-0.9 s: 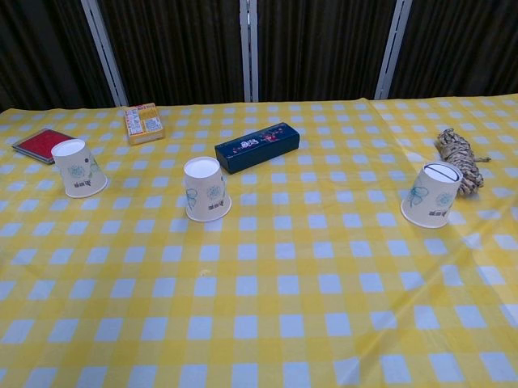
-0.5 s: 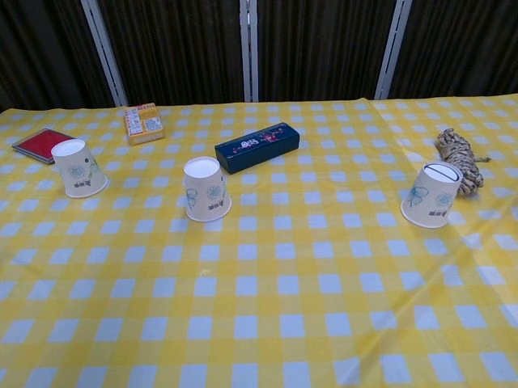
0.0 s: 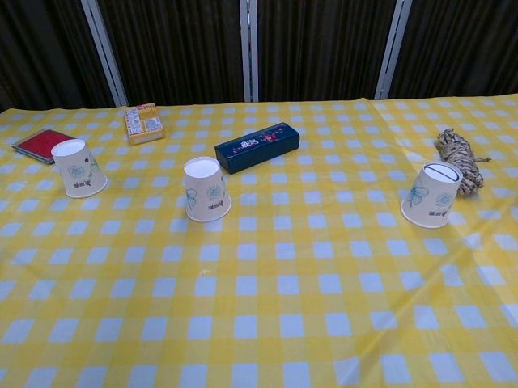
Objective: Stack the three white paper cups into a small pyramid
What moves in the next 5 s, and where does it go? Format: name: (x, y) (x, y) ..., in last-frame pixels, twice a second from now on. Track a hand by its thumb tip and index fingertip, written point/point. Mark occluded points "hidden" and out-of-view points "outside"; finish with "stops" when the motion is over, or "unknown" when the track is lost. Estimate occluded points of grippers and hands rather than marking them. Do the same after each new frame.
white paper cup: (79, 169) (79, 169) (79, 169) (79, 167) (102, 114) (190, 76) (235, 124) (254, 174) (255, 188) stops
left robot hand: outside (0, 133)/(16, 95) (39, 159)/(66, 126) (58, 161)/(80, 135) (80, 110)/(102, 79) (167, 69)/(194, 34) (217, 118)/(243, 88) (241, 167)/(265, 141) (243, 179)/(270, 144) (223, 162)/(256, 108) (104, 152)/(135, 69)

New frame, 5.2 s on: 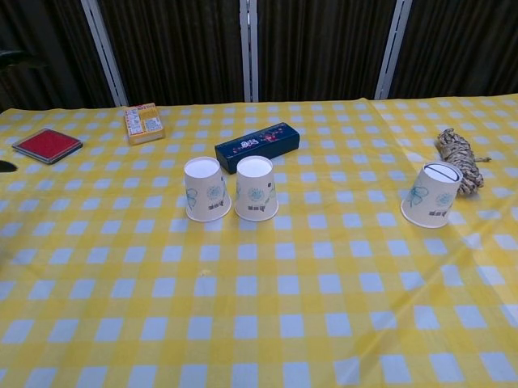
white paper cup with black line: (431, 195) (431, 195) (431, 195) (431, 195) (433, 195) (355, 141) (249, 113) (231, 132) (229, 140) (231, 145) (231, 146)
right robot hand: outside (516, 171)/(482, 104) (466, 174)/(439, 133) (461, 196)/(431, 156) (448, 192)/(435, 162) (371, 137)/(358, 103) (262, 108)/(251, 71) (241, 129)/(232, 93) (238, 137)/(229, 101) (241, 143)/(227, 99) (283, 120)/(265, 63)

